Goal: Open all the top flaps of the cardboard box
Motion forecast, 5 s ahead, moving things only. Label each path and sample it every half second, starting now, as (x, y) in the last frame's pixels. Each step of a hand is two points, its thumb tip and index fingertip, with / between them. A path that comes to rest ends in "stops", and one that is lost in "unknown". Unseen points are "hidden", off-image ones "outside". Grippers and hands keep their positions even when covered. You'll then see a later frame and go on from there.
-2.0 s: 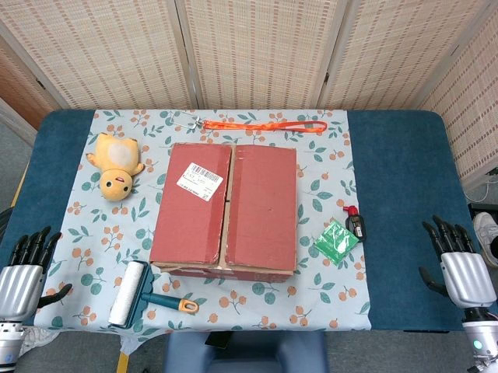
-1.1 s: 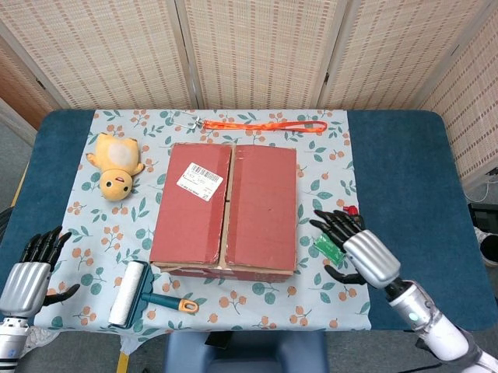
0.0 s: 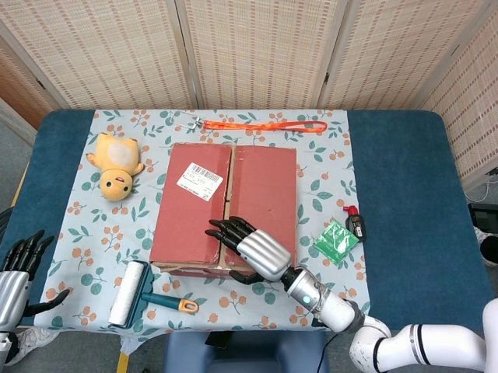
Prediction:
left robot hand: (68, 291)/(53, 237) (65, 295)/(47, 241) (63, 296)/(45, 242) (64, 296)/(47, 243) (70, 300)/(57, 246) (85, 296)/(79, 245) (126, 278)/(131, 233) (169, 269)/(177, 227) (197, 266)/(208, 228) (203, 260)/(213, 221) (204, 255)/(216, 208)
right robot hand: (230, 272)/(205, 232) (226, 266)/(201, 226) (227, 261)/(202, 219) (247, 245)/(229, 202) (317, 250)/(314, 204) (373, 266)/(380, 221) (397, 269)/(407, 222) (407, 273)/(416, 224) (416, 274)/(427, 225) (428, 276)/(443, 225) (431, 277)/(447, 225)

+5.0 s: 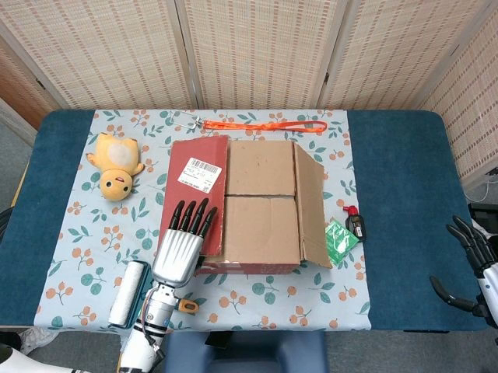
left robot hand: (204, 255)/(216, 207) (173, 241)/(179, 198) (112, 237)/(108, 194) (91, 258)/(84, 215) (76, 264)/(71, 223) (62, 255)/(56, 214) (57, 252)/(49, 210) (53, 249)/(46, 207) (52, 245)/(45, 203) (45, 235)/(37, 194) (49, 240)/(42, 199)
right robot hand: (431, 277)/(447, 225) (434, 277)/(451, 227) (432, 278)/(448, 228) (401, 261)/(405, 211) (341, 224)/(330, 176) (290, 203)/(273, 161) (269, 197)/(250, 157) (263, 178)/(247, 133) (265, 138)/(258, 92) (281, 107)/(281, 61) (255, 145)/(250, 102)

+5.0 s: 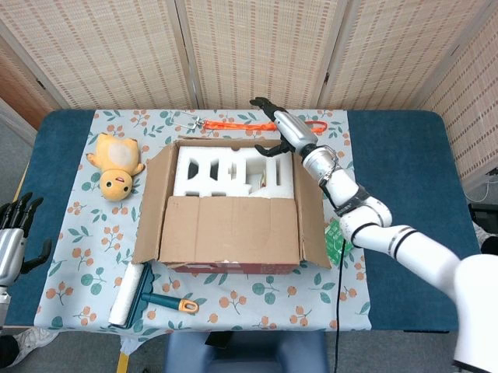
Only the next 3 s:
red cardboard box: (231, 206) (231, 206) (231, 206) (231, 206) (231, 206) (231, 209) (230, 221)
left robot hand: (49, 240)/(42, 199) (55, 239)/(48, 198) (54, 241)/(47, 200) (52, 239)/(44, 198) (51, 237)/(40, 195) (56, 233)/(41, 192) (72, 237)/(61, 197)
right robot hand: (255, 145)/(250, 102) (272, 173)/(270, 130) (261, 190)/(258, 152) (258, 198)/(253, 159) (258, 206)/(249, 159) (269, 246)/(252, 188) (291, 301)/(268, 239)

